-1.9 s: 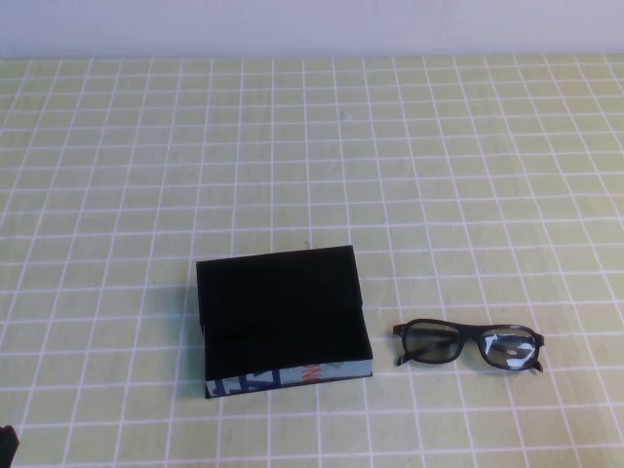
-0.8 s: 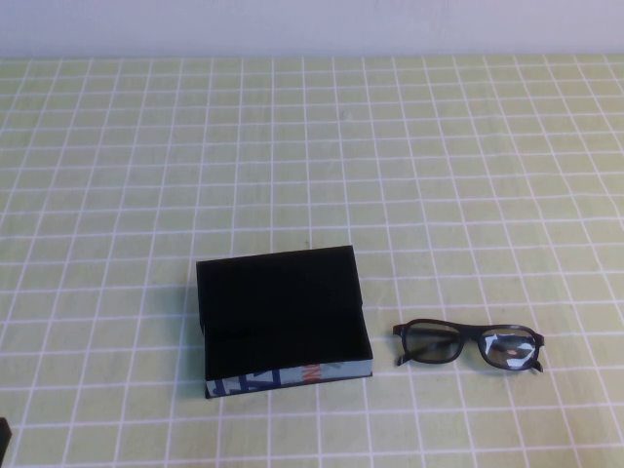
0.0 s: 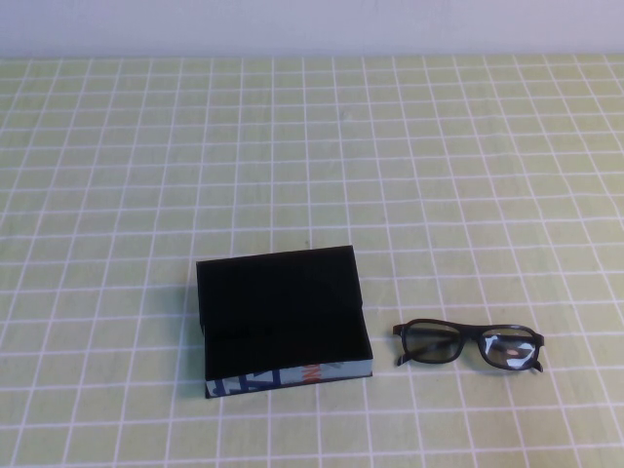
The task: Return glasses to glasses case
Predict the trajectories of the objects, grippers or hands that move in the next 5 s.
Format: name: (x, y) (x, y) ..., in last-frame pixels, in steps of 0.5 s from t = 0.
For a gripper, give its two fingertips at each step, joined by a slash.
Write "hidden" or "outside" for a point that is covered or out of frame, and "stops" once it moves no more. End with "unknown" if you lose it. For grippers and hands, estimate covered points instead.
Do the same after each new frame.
black-framed glasses: (469, 344) (469, 344) (469, 344) (469, 344) (469, 344) (469, 344) (469, 344) (469, 343) (461, 322) (429, 217) (326, 281)
robot's left gripper: outside outside outside outside (7, 307)/(7, 307) (10, 320)/(10, 320) (10, 324)/(10, 324) (10, 324)/(10, 324) (11, 326)/(11, 326) (11, 336)/(11, 336) (11, 338)/(11, 338)
robot's right gripper: outside outside outside outside (581, 304)/(581, 304) (475, 321)/(489, 297) (473, 342)/(486, 313) (464, 338)/(471, 326) (465, 336)/(466, 334) (427, 214)/(428, 213) (300, 260)/(300, 258)

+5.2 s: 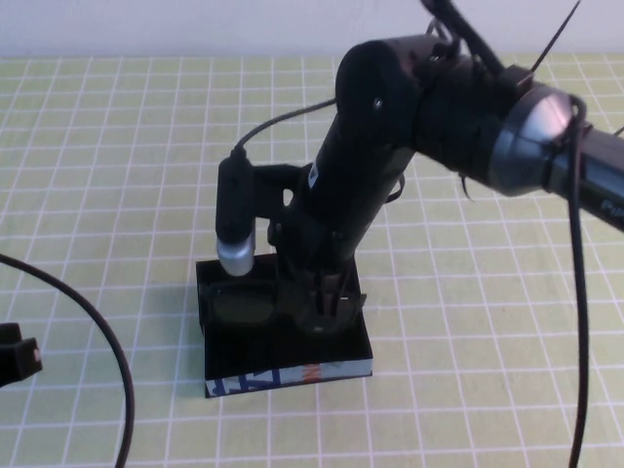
black-framed glasses: (285, 306) (285, 323) (286, 342) (287, 346) (287, 346) (287, 346) (287, 346) (286, 360) (286, 365) (287, 370) hidden
black glasses case: (283, 322) (283, 322) (283, 322) (283, 322) (283, 322) (283, 322) (283, 322) (285, 332) (285, 349) (284, 362) (284, 365)
robot's left gripper: (11, 338)/(11, 338) (11, 350)/(11, 350) (11, 350)/(11, 350) (95, 368)/(95, 368) (182, 401)/(182, 401) (226, 407)/(226, 407) (223, 411)/(224, 411) (224, 406)/(224, 406) (223, 396)/(223, 396) (227, 390)/(227, 390) (173, 445)/(173, 445)
robot's right gripper: (284, 303)/(284, 301) (284, 323)/(284, 321) (280, 321)/(280, 312) (286, 283)/(286, 281) (318, 225)/(318, 224) (300, 238)/(300, 238) (304, 229)/(304, 229) (297, 261)/(297, 261) (271, 273)/(271, 273) (282, 331)/(282, 331) (300, 359)/(300, 359)

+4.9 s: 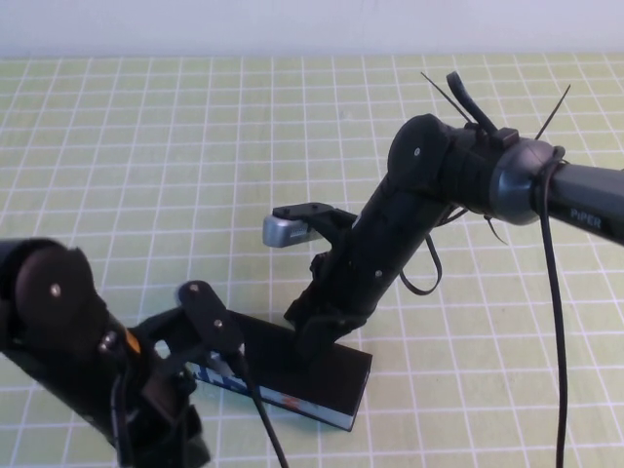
robot's left gripper: (201, 458)/(201, 458) (84, 330)/(84, 330) outside (36, 383)/(36, 383) (34, 358)/(34, 358) (34, 357)/(34, 357) outside outside stops
robot's right gripper: (300, 358)/(300, 358) (299, 293)/(299, 293) (383, 79)/(383, 79) (616, 223)/(616, 223) outside outside outside outside outside outside outside

